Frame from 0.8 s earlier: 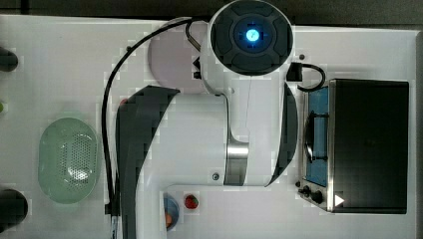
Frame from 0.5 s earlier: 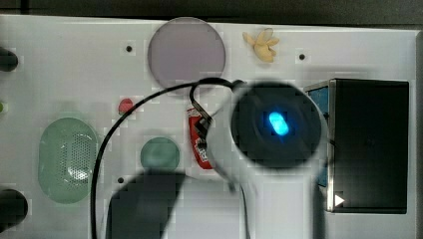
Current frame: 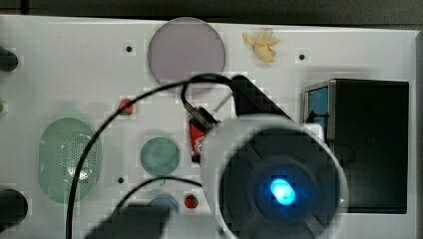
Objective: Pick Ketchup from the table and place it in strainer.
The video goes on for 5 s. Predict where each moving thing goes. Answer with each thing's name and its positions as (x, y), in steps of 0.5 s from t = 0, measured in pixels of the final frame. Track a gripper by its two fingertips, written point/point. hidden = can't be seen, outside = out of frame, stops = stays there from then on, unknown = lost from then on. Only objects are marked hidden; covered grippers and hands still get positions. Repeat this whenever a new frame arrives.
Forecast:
red ketchup bottle: (202, 140) hidden hidden hidden (202, 140) (200, 139) (196, 137) (192, 135) (118, 131) (69, 161) (55, 165)
gripper: (247, 161)/(210, 126) (224, 151)/(189, 136) (221, 137)/(186, 137) (220, 146)/(189, 149) (219, 147)/(192, 150) (217, 145)/(193, 148) (215, 148)/(195, 150) (207, 144)/(184, 148) (132, 147)/(103, 150) (71, 178)/(44, 180) (64, 180)/(36, 181)

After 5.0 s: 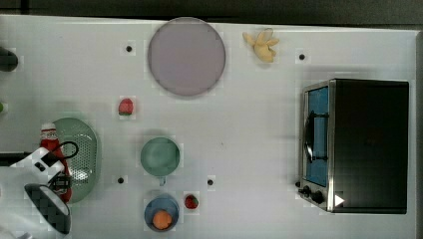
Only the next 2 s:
red ketchup bottle: (54, 166) (75, 160) stops
gripper: (64, 180)/(37, 181) (80, 177)/(47, 175) (77, 155)/(40, 150) (138, 137)/(104, 121) (238, 151)/(208, 117)

